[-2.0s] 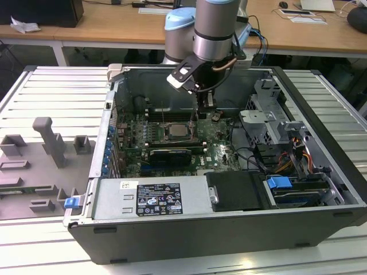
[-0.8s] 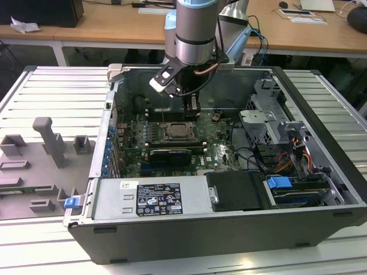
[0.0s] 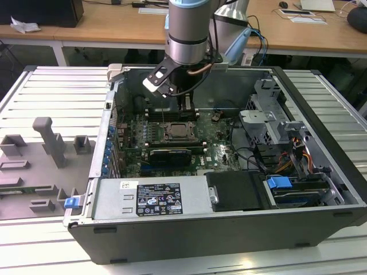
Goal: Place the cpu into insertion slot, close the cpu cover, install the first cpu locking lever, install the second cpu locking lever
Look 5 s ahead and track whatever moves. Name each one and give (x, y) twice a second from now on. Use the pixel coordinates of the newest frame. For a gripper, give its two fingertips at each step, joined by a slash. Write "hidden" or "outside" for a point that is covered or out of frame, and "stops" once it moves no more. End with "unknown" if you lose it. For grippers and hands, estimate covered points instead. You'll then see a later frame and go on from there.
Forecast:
gripper: (183, 121)/(183, 121) (181, 121)/(181, 121) (180, 121)/(180, 121) (180, 119)/(180, 119) (180, 116)/(180, 116) (181, 112)/(181, 112) stops

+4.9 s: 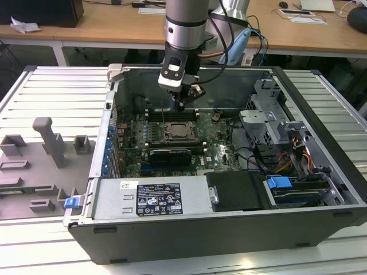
gripper: (179, 112)/(179, 111) (179, 112)/(179, 111) (178, 112)/(178, 111) (178, 112)/(178, 112) (178, 112)/(178, 112) (178, 112)/(177, 112) (179, 112)/(178, 112) (174, 113)/(173, 113) (165, 113)/(164, 113) (160, 112)/(160, 112) (157, 111)/(157, 111)

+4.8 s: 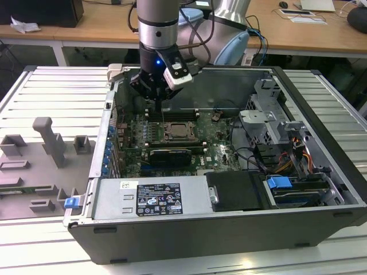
first cpu locking lever: (163, 113) (163, 113) (164, 113) (169, 115) (174, 117) stops
gripper: (159, 111)/(159, 111) (157, 109)/(156, 109) (157, 109)/(157, 109) (161, 109)/(161, 109) (167, 109)/(167, 109) (170, 108)/(170, 108) (172, 111)/(172, 111) (175, 113)/(175, 113) (176, 114)/(176, 114) stops

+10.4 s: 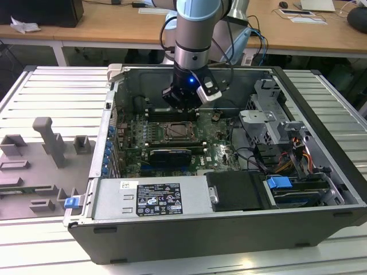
gripper: (184, 118)/(184, 118) (184, 119)/(184, 119) (184, 121)/(184, 121) (185, 123)/(184, 123) (185, 124)/(185, 124) (185, 118)/(185, 118) (186, 118)/(186, 118) (186, 122)/(186, 122) (187, 127)/(187, 127) (187, 130)/(187, 130) (186, 133)/(186, 133)

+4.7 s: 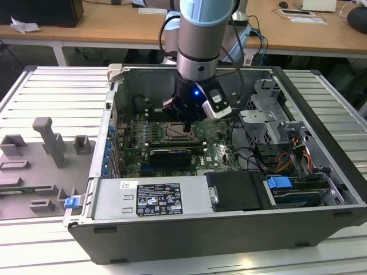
gripper: (187, 131)/(187, 131) (181, 133)/(181, 133) (173, 134)/(173, 134) (169, 136)/(169, 136) (168, 138)/(168, 138) (166, 138)/(166, 138) (166, 139)/(166, 139) (165, 140)/(165, 140) stops

